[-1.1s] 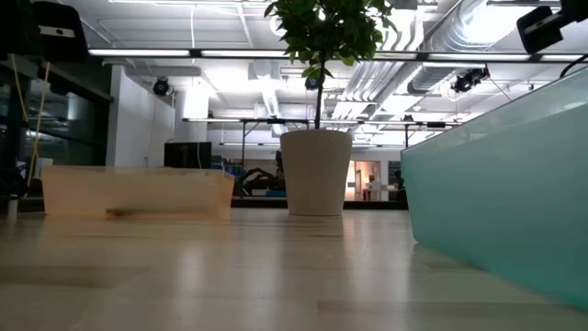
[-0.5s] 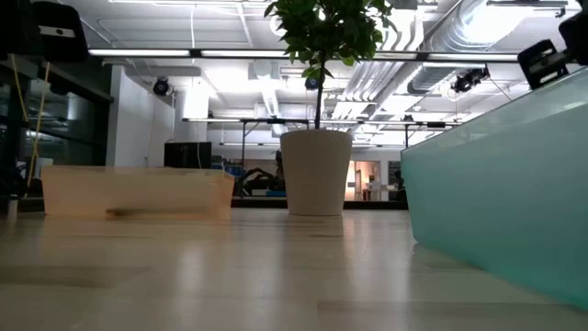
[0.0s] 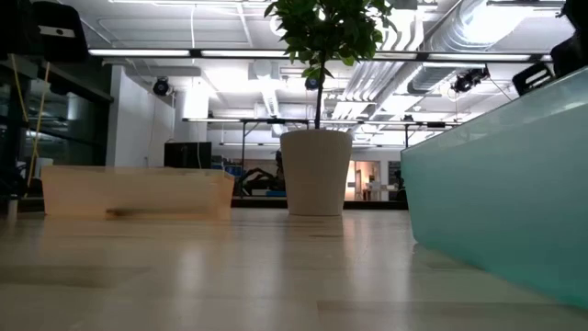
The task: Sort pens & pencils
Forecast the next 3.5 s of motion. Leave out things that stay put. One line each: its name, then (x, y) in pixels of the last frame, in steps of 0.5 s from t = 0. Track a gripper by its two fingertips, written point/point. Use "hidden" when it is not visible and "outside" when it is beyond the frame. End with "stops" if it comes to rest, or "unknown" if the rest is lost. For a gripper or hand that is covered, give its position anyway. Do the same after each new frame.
robot's right gripper: outside outside/(572, 53) outside outside stops

